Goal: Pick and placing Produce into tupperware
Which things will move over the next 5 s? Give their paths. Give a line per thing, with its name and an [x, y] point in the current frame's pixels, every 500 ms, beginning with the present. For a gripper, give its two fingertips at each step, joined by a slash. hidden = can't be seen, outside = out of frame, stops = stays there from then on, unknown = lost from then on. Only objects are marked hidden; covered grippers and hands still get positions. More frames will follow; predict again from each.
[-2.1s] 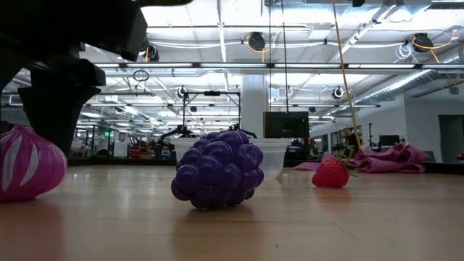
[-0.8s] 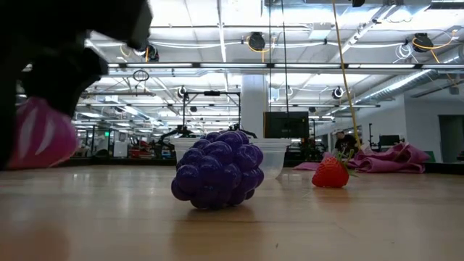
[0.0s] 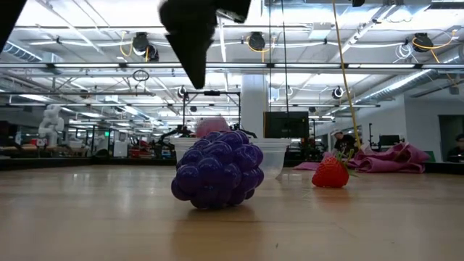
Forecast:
purple striped toy onion: [213, 132] [223, 158] [223, 158] [223, 158] [223, 158] [223, 158] [223, 158] hidden hidden hidden hidden
purple toy grapes: [218, 170] [218, 170] [218, 170] [218, 170] [218, 170] [218, 170] [218, 170] [217, 172] [220, 172] [220, 171] [227, 162]
robot's left gripper: [201, 86]/[199, 90] [212, 95]/[213, 97] [206, 90]/[204, 89] [209, 59]/[200, 43] [223, 93]/[225, 68] [224, 112]/[247, 86] [216, 130]/[242, 107] [215, 169]/[250, 154] [215, 182]/[250, 175] [221, 179]/[248, 175] [234, 172]/[261, 165]

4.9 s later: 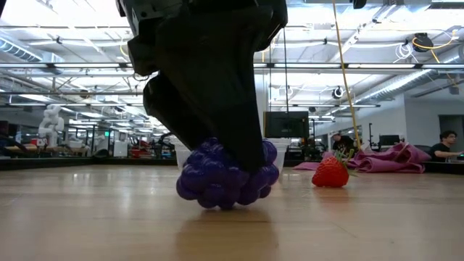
purple toy grapes: [228, 170] [226, 131] [225, 91] [228, 96] [233, 130] [246, 130] [251, 128] [252, 131] [250, 137] [249, 143] [249, 147]
robot's left gripper: [232, 176]/[258, 169] [229, 90]/[241, 77] [226, 58]/[231, 59] [227, 96]/[230, 100] [236, 128]/[240, 134] [249, 130]/[255, 134] [256, 130]/[262, 132] [258, 130]/[265, 132] [255, 137]/[262, 141] [252, 141]/[259, 145] [252, 140]/[261, 145]

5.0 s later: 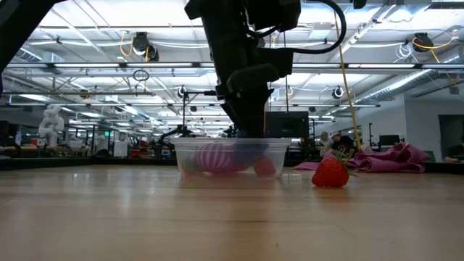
robot's left gripper: [252, 140]/[261, 145] [256, 125]/[265, 130] [210, 2]/outside outside [113, 4]/outside [108, 12]/[107, 4] stops
robot's right gripper: outside outside outside outside outside outside [328, 3]/[318, 34] [320, 28]/[316, 58] [327, 73]/[324, 94] [332, 99]/[328, 116] [341, 137]/[335, 151]

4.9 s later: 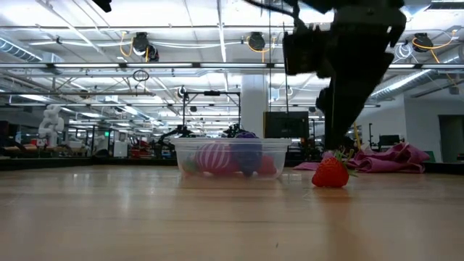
red strawberry with stem: [331, 172] [331, 172] [331, 172] [328, 172] [325, 172] [322, 172] [323, 173] [323, 173] [323, 173] [324, 172] [320, 162]
robot's right gripper: [338, 129]/[332, 145] [339, 164]/[333, 172] [334, 171]/[329, 178] [331, 173]/[329, 177] [323, 164]/[321, 170] [324, 154]/[320, 161] [329, 155]/[325, 162] [330, 154]/[325, 162] [333, 170]/[327, 175] [331, 178]/[326, 182] [330, 173]/[326, 177]

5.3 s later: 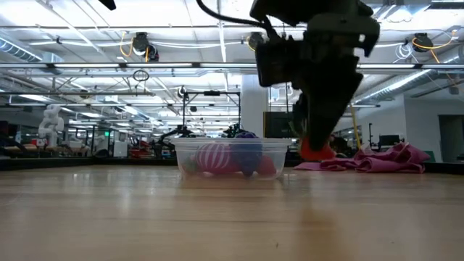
red strawberry with stem: [315, 146] [265, 99] [264, 113] [263, 126] [261, 136] [269, 142] stops
robot's right gripper: [318, 146]/[314, 154] [268, 98]/[266, 109] [257, 108]/[258, 115] [264, 126]/[265, 132] [263, 135]/[264, 140] [261, 133]/[262, 140] [254, 119]/[254, 127] [299, 76]/[294, 92] [449, 6]/[412, 51] outside outside

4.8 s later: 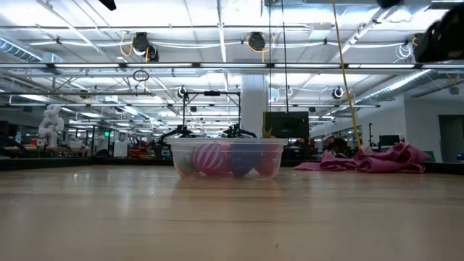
orange toy produce: hidden hidden hidden hidden hidden hidden hidden hidden hidden [349, 43] [246, 7]
robot's left gripper: [114, 10]/[113, 1] [114, 10]/[113, 0] [114, 10]/[113, 1] [114, 9]/outside [114, 9]/outside [116, 9]/outside [116, 9]/outside [116, 9]/outside [114, 10]/[112, 2] [117, 14]/[115, 7] [121, 18]/[120, 15]
robot's right gripper: outside outside outside outside outside outside outside outside outside [300, 29]/[298, 46] [234, 6]/[234, 16]

